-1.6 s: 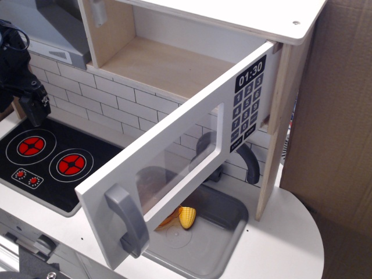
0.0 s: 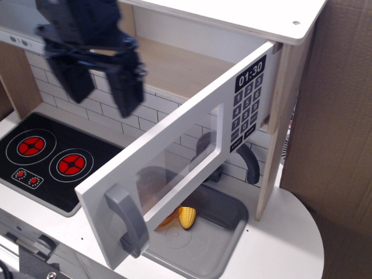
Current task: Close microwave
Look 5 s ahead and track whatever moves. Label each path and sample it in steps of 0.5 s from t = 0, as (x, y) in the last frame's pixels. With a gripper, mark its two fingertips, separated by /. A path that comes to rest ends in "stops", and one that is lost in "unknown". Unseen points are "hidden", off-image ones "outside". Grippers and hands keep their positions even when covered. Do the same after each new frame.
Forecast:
white toy microwave door: (183, 153) (177, 142) (170, 131) (163, 120) (158, 97) (158, 97) (158, 97) (159, 89) (167, 69) (172, 60) (175, 56)
black robot gripper: (80, 101)/(127, 115) (84, 101)/(129, 117) (89, 101)/(130, 118) (94, 101)/(131, 120) (69, 57)/(105, 81) (66, 92)/(115, 118) (99, 137)/(144, 155) (106, 119)/(146, 139) (112, 86)/(145, 107) (116, 70)/(147, 91) (119, 64)/(149, 84)

